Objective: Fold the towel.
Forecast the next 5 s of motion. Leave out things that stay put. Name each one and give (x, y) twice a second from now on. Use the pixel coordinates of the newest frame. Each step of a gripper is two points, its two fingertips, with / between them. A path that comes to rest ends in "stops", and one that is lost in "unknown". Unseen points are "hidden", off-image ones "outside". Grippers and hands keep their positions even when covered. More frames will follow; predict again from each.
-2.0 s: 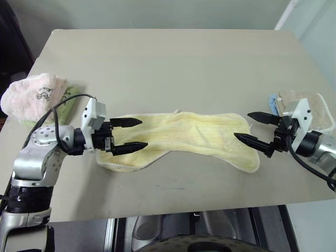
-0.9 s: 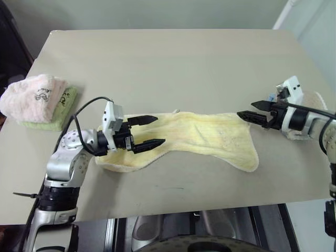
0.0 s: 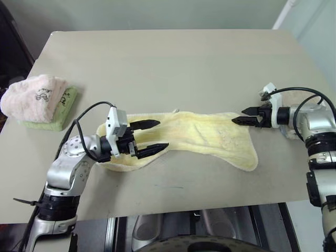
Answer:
yellow towel: (180, 137) (179, 137) (178, 137) (178, 137) (178, 137) (178, 138) (178, 138) (179, 138) (180, 134) (185, 119) (193, 107)
left gripper: (160, 122)/(169, 144) (158, 123)/(167, 145) (157, 124)/(166, 145) (156, 123)/(166, 145) (156, 122)/(166, 144) (156, 121)/(165, 143) (156, 120)/(165, 143) (156, 119)/(165, 142) (149, 111)/(160, 132) (117, 82)/(133, 96) (105, 86)/(116, 91)
right gripper: (242, 111)/(232, 120) (236, 112)/(229, 118) (231, 114)/(228, 117) (232, 112)/(229, 116) (230, 114)/(226, 121) (228, 116)/(223, 125) (228, 117)/(223, 125) (230, 119)/(227, 124) (235, 107)/(231, 110) (246, 65)/(240, 71) (254, 41)/(246, 50)

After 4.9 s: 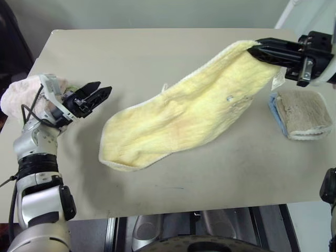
yellow towel: (192, 107) (194, 108) (195, 110) (192, 118) (189, 122) (190, 121) (201, 104) (223, 83) (242, 76) (244, 88) (242, 90)
left gripper: (101, 82)/(112, 87) (123, 101)/(131, 109) (137, 107)/(143, 118) (142, 109)/(146, 123) (143, 117)/(144, 121) (142, 110)/(142, 113) (133, 105)/(136, 112) (129, 98)/(134, 108) (153, 120)/(155, 131) (180, 122)/(181, 137) (183, 124)/(183, 139)
right gripper: (255, 41)/(247, 50) (249, 42)/(242, 52) (247, 45)/(239, 56) (240, 56)/(234, 67) (235, 64)/(229, 75) (236, 66)/(231, 77) (254, 29)/(248, 37) outside outside (277, 0)/(270, 3) (276, 2)/(266, 15)

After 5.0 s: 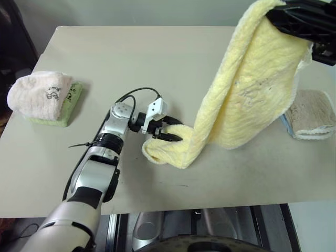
yellow towel: (242, 90) (241, 93) (241, 94) (242, 95) (242, 96) (236, 94) (206, 73) (180, 69) (173, 93) (167, 116) (166, 130)
left gripper: (183, 124)/(183, 139) (186, 123)/(186, 128) (185, 118)/(186, 128) (188, 119)/(187, 136) (187, 125)/(187, 136) (169, 91)/(171, 94) (126, 42)/(129, 43) (98, 40)/(101, 42) (94, 73)/(98, 76) (89, 105)/(94, 109) (91, 118)/(95, 122)
right gripper: (276, 2)/(266, 15) (276, 9)/(266, 23) (276, 13)/(265, 27) (276, 15)/(265, 29) (275, 17)/(264, 30) (283, 15)/(273, 27) (279, 21)/(270, 29) (264, 38)/(257, 44) (258, 70)/(252, 75) (253, 102)/(246, 106) (250, 120)/(244, 124)

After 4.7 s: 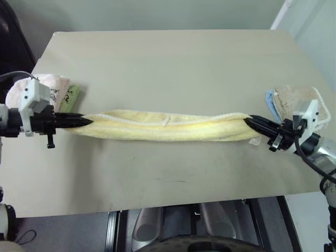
yellow towel: (166, 127) (167, 133) (167, 140) (168, 142) (166, 141) (164, 138) (168, 140) stops
left gripper: (88, 117)/(93, 121) (92, 119)/(97, 123) (96, 120)/(100, 125) (102, 121)/(106, 125) (100, 114)/(109, 122) (95, 91)/(110, 109) (104, 100)/(115, 119) (96, 118)/(106, 134) (91, 117)/(99, 125) (97, 118)/(102, 120) (99, 123)/(102, 124)
right gripper: (249, 115)/(244, 119) (250, 123)/(244, 127) (251, 132)/(245, 135) (245, 132)/(240, 136) (245, 128)/(237, 135) (261, 115)/(246, 125) (255, 120)/(245, 126) (250, 122)/(239, 127) (246, 120)/(235, 124) (247, 121)/(235, 125) (249, 122)/(236, 126)

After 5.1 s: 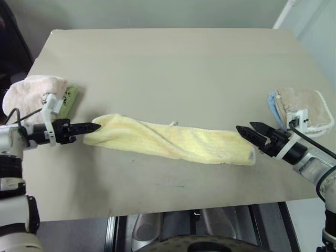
yellow towel: (167, 141) (167, 142) (167, 143) (167, 144) (169, 145) (169, 145) (170, 146) (172, 146) (188, 150) (198, 153) (198, 151)
left gripper: (98, 124)/(101, 126) (93, 111)/(97, 116) (88, 99)/(93, 106) (98, 94)/(104, 106) (153, 121)/(156, 143) (174, 135)/(175, 160) (180, 133)/(181, 157) (183, 132)/(184, 156) (185, 125)/(188, 149) (187, 122)/(191, 145) (185, 121)/(189, 145)
right gripper: (249, 122)/(236, 126) (248, 121)/(236, 124) (246, 119)/(237, 121) (244, 120)/(238, 122) (239, 147)/(238, 143) (239, 172)/(237, 163) (245, 167)/(241, 155) (246, 163)/(243, 154) (263, 165)/(261, 162) (274, 168)/(272, 165) (271, 161)/(269, 159)

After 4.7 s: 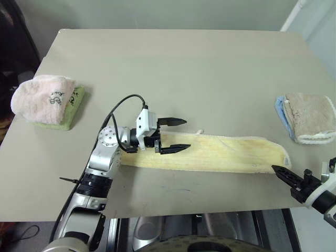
yellow towel: (198, 153) (198, 150) (198, 148) (198, 145) (199, 145) (196, 146) stops
left gripper: (187, 122)/(191, 145) (184, 121)/(188, 144) (182, 121)/(186, 144) stops
right gripper: (274, 169)/(271, 165) (270, 157)/(268, 154) (266, 145)/(265, 143) (265, 135)/(264, 133) (271, 143)/(269, 140) (262, 139)/(260, 137) (268, 152)/(266, 149) (275, 153)/(273, 146) (282, 154)/(280, 144) (277, 155)/(273, 144) (277, 151)/(275, 145)

